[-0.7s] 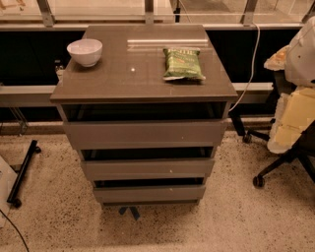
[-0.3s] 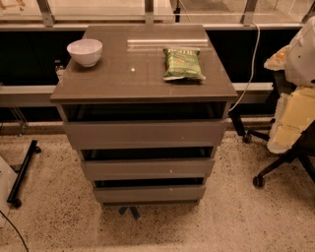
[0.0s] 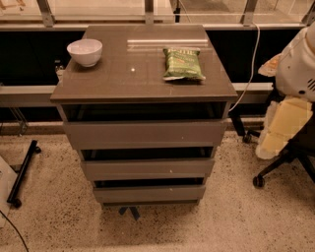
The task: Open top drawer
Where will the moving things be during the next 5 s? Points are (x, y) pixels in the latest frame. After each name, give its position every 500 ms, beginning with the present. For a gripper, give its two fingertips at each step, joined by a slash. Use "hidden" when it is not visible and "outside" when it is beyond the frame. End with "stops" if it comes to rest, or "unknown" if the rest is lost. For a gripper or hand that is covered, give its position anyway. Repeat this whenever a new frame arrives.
robot gripper with yellow fingers: (263, 155)/(259, 72) (244, 161)/(250, 82) (231, 164)/(239, 94) (219, 159)/(233, 91) (208, 155)/(228, 92) (198, 153)/(223, 96) (191, 152)/(217, 100) (186, 150)/(212, 103) (181, 146)/(207, 105) (177, 143)/(203, 106) (176, 144)/(201, 109)

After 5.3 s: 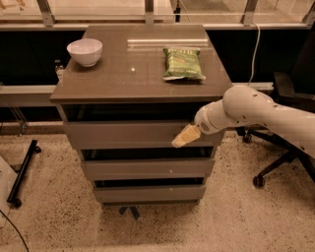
grey top drawer: (146, 128) (146, 128) (145, 133) (145, 134) (145, 134) (145, 134) (145, 135) (145, 140) (145, 146) (145, 142) (145, 142)
robot gripper with yellow fingers: (175, 145)/(199, 111) (180, 140)/(195, 120) (189, 134)/(193, 126) (186, 139)/(193, 125) (181, 150)/(198, 121) (181, 152)/(198, 121) (184, 150)/(193, 125) (190, 150)/(194, 137) (194, 158)/(195, 145) (192, 157)/(197, 137) (192, 169)/(204, 127)

